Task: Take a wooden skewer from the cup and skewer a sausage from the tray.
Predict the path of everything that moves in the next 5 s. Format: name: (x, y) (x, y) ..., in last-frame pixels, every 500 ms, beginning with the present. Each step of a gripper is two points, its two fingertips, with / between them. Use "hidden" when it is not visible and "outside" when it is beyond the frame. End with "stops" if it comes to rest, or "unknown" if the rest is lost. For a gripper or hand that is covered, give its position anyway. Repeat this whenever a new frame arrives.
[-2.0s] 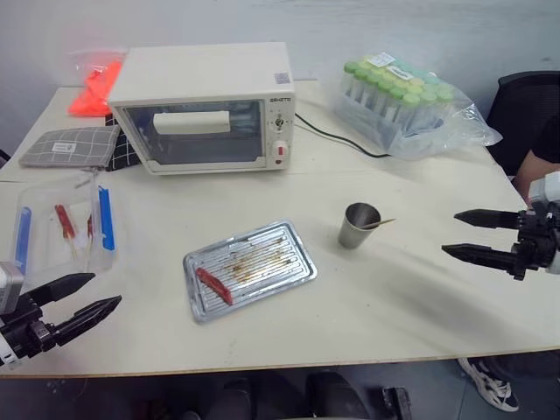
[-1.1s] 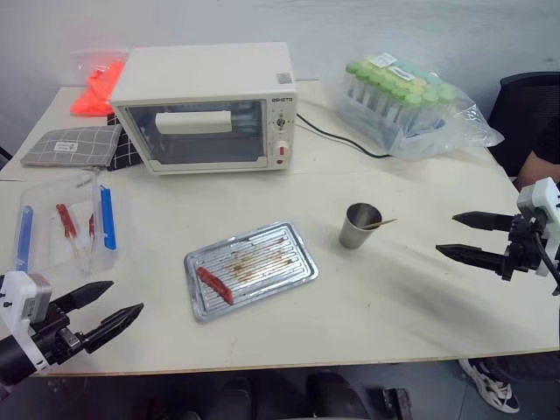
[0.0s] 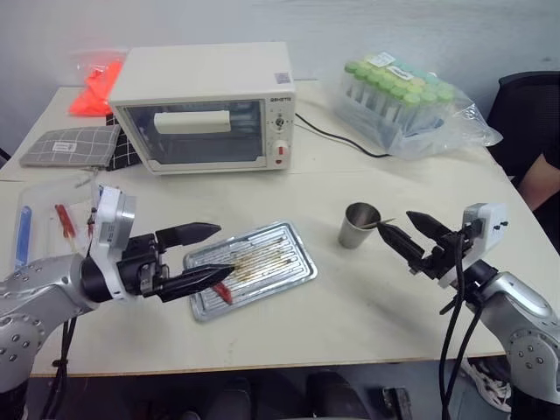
wooden skewer: (370, 226) (370, 226) (370, 224) (372, 207) (376, 159) (314, 147) (304, 136) (306, 135) (305, 136) (220, 164) (99, 183)
left gripper: (220, 228)/(235, 267) (233, 219)/(245, 257) (237, 218)/(249, 257) (241, 214)/(254, 253) (245, 188)/(263, 226) (271, 149)/(293, 181) (290, 139)/(299, 151) (295, 144)/(302, 148) (292, 145)/(298, 150) (202, 173)/(209, 179) (80, 197)/(85, 203)
right gripper: (406, 213)/(377, 223) (386, 214)/(366, 219) (379, 211)/(372, 215) (391, 188)/(385, 191) (403, 126)/(398, 131) (344, 109)/(341, 114) (332, 102)/(328, 107) (334, 99)/(330, 104) (338, 108)/(334, 114) (314, 167)/(304, 176) (270, 219)/(255, 245)

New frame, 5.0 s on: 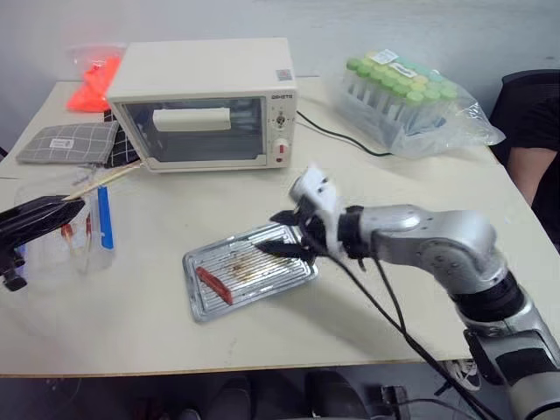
wooden skewer: (99, 183) (102, 180) (115, 179) (118, 177) (135, 184) (154, 193) (178, 207) (223, 228) (227, 225) stops
red sausage: (214, 285) (207, 288) (198, 294) (200, 291) (233, 272) (268, 255) (307, 242) (321, 229) (318, 228) stops
metal cup: hidden (347, 226) (336, 225) (336, 225) (338, 225) (340, 225) stops
left gripper: (80, 197)/(85, 203) (78, 192)/(85, 199) (92, 192)/(98, 197) (96, 189)/(103, 194) (116, 194)/(123, 199) (138, 198)/(145, 205) (165, 207)/(172, 215) (202, 224)/(208, 234) (207, 220)/(212, 231) stops
right gripper: (270, 219)/(255, 245) (213, 274)/(201, 282) (206, 286)/(193, 302) (207, 289)/(201, 297) (238, 269)/(234, 279) (271, 251)/(269, 262) (309, 237)/(307, 250) (323, 222)/(322, 237) (321, 220)/(320, 237) stops

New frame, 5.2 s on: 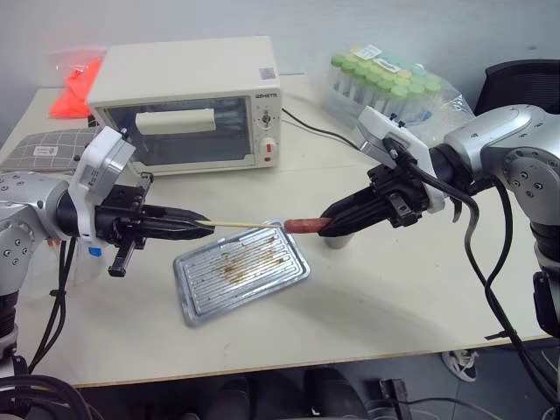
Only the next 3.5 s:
wooden skewer: (232, 224) (242, 221) (257, 218) (246, 217) (235, 216) (204, 214) (96, 217) (32, 219)
red sausage: (317, 225) (314, 221) (309, 219) (295, 212) (281, 206) (244, 192) (121, 190) (47, 189)
metal cup: (344, 226) (344, 226) (344, 226) (344, 226) (344, 226) (346, 226) (352, 227) (355, 228)
left gripper: (210, 220)/(214, 230) (219, 217)/(224, 227) (235, 213)/(239, 223) (224, 216)/(229, 225) (213, 218)/(218, 227) (184, 222)/(191, 228) (86, 229)/(93, 232) (28, 234)/(34, 234)
right gripper: (319, 218)/(318, 234) (318, 214)/(316, 230) (313, 211)/(311, 228) (311, 199)/(310, 222) (310, 187)/(310, 216) (310, 169)/(312, 209) (304, 160)/(303, 198) (300, 155)/(298, 191)

